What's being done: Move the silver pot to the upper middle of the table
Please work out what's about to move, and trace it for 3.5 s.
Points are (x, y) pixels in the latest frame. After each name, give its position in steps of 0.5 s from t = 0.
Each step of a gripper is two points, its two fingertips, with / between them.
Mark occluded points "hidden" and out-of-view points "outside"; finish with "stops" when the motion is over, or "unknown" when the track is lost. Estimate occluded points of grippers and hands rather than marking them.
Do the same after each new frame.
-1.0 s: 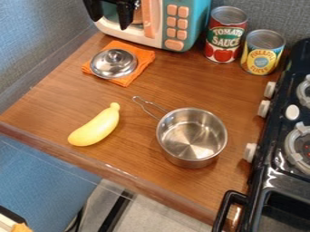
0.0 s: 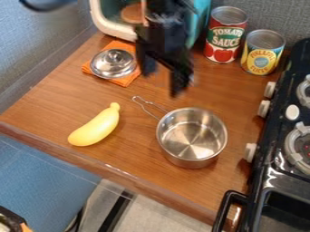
silver pot with wire handle: (190, 137) (190, 137) (190, 137) (189, 137) (187, 123) (192, 88) (205, 58) (190, 76)
black robot gripper: (147, 75)/(176, 96) (174, 109)/(200, 139) (186, 144)/(207, 178) (191, 158)/(203, 180) (197, 144)/(201, 153) (201, 102)/(204, 109) (213, 67)/(217, 75) (197, 86)/(200, 93)

